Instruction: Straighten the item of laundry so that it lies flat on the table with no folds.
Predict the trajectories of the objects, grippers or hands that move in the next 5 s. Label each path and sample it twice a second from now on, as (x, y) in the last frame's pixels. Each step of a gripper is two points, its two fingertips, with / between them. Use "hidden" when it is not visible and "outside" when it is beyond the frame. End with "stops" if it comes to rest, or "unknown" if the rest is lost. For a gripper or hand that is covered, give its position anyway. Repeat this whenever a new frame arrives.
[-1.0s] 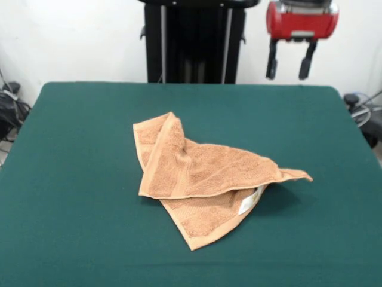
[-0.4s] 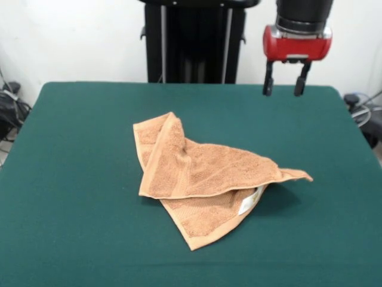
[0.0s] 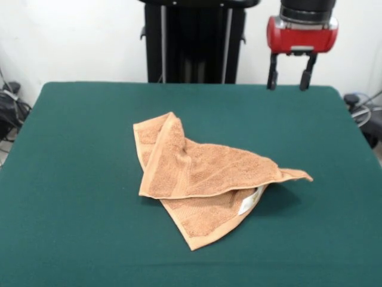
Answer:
gripper: (303, 87)/(280, 87) (307, 84)/(282, 85) (301, 95)/(276, 95) (305, 93)/(280, 93) (307, 102)/(280, 104) (301, 111)/(275, 114) (309, 147)/(283, 150) (312, 182)/(287, 183) (309, 199)/(285, 200) (308, 200)/(285, 201) (309, 202)/(285, 202)

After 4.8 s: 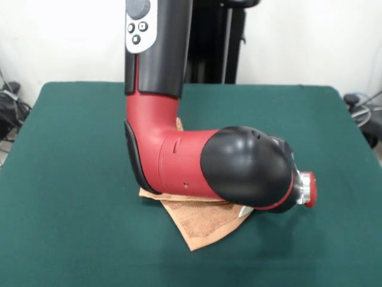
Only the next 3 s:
orange towel: (207, 183) (207, 184) (208, 184) (209, 184) (209, 184) (212, 184) (215, 184)
gripper: (308, 201)/(285, 202) (309, 204)/(286, 203) (311, 207)/(287, 204) (311, 207)/(288, 204) (312, 207)/(288, 205) (313, 210)/(289, 206) (317, 214)/(294, 209)

